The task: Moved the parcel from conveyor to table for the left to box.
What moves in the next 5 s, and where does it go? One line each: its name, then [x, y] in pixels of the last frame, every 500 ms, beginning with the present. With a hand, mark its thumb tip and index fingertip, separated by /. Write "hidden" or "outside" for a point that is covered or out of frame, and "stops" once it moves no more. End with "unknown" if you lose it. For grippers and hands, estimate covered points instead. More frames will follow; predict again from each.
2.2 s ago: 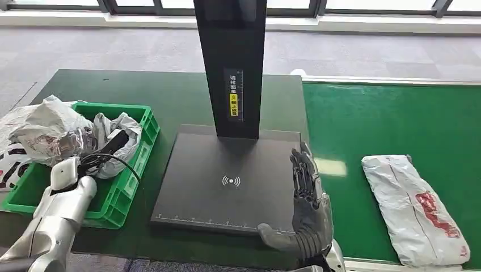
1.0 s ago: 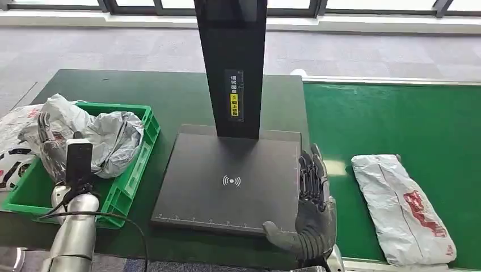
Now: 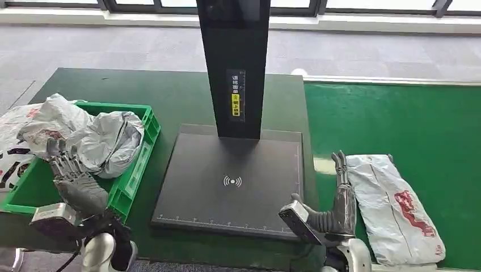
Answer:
white plastic parcel with red print: [394, 210] [389, 210] [383, 208] [380, 208] [375, 208] [366, 210] [361, 194] [361, 167] [310, 134] [264, 124] [243, 133]
left robot hand: [59, 184]/[51, 139] [75, 184]/[78, 128] [93, 178]/[94, 128] [98, 177]/[100, 129] [102, 175]/[103, 128] [103, 177]/[104, 131] [103, 178]/[104, 131] [103, 177]/[104, 131] [106, 174]/[107, 128] [119, 167]/[121, 120] [126, 165]/[129, 119]
right robot hand: [295, 196]/[335, 155] [338, 216]/[366, 182] [352, 225]/[377, 201] [355, 227]/[377, 200] [359, 230]/[371, 213] [358, 234]/[367, 222] [356, 219]/[367, 207] [361, 201]/[371, 189] [316, 184]/[322, 167] [270, 169]/[276, 153] [246, 170]/[250, 156]

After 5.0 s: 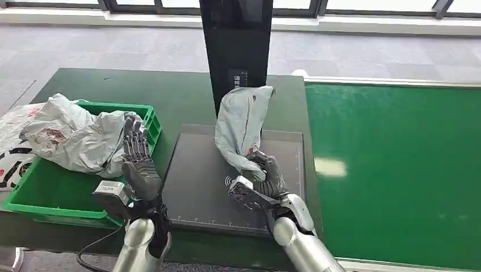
white plastic parcel with red print: [243, 133] [240, 143] [237, 153] [234, 163] [234, 164] [234, 166] [234, 168] [234, 168] [231, 170] [220, 175] [208, 177]
left robot hand: [126, 165]/[129, 119] [124, 163]/[125, 119] [122, 161]/[122, 119] [119, 159]/[118, 119] [171, 164]/[157, 116] [210, 177]/[201, 126] [234, 195]/[227, 146] [234, 200]/[247, 163] [233, 197]/[245, 172] [227, 195]/[231, 181] [220, 193]/[222, 180]
right robot hand: [246, 170]/[250, 156] [235, 181]/[241, 155] [224, 191]/[233, 154] [213, 202]/[224, 153] [228, 211]/[246, 156] [260, 229]/[281, 162] [269, 225]/[292, 155] [274, 217]/[295, 146] [275, 214]/[296, 142] [274, 216]/[295, 143] [274, 224]/[296, 150]

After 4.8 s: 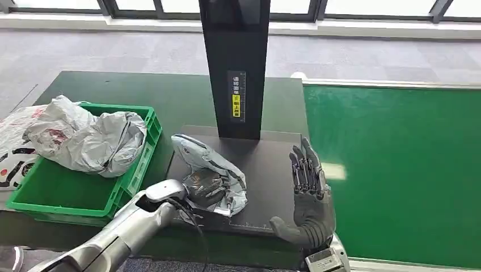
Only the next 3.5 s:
white plastic parcel with red print: [212, 177] [201, 179] [195, 165] [174, 153] [106, 111] [52, 83] [51, 119] [51, 131]
left robot hand: [222, 195]/[225, 181] [216, 191]/[217, 178] [211, 169]/[215, 156] [193, 156]/[197, 143] [127, 109]/[125, 97] [77, 77]/[71, 65] [102, 114]/[88, 110] [112, 127]/[96, 123]
right robot hand: [274, 220]/[295, 147] [274, 230]/[298, 154] [272, 239]/[299, 162] [272, 241]/[300, 164] [270, 242]/[296, 164] [266, 246]/[290, 166] [261, 252]/[277, 168] [255, 250]/[270, 165]

